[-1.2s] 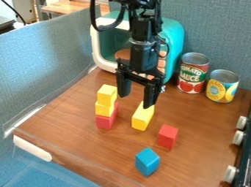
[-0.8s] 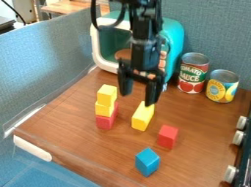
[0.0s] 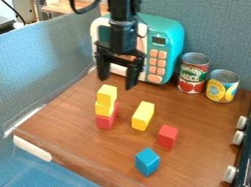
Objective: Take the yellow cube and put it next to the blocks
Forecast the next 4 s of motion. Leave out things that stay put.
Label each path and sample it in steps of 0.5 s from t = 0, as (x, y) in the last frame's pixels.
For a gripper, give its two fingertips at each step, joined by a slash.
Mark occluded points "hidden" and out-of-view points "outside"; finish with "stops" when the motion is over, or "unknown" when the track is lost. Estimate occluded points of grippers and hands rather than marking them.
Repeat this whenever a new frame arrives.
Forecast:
yellow cube: (107, 95) (107, 95) (107, 95) (107, 95) (96, 84) (78, 92) (67, 110) (66, 118) (69, 120)
black robot gripper: (103, 80)/(129, 89) (86, 87)/(113, 93) (95, 102)/(120, 104) (98, 101)/(117, 104) (87, 91)/(105, 92) (69, 99)/(87, 100) (57, 117)/(76, 118) (55, 124)/(77, 126) (55, 119)/(81, 120)

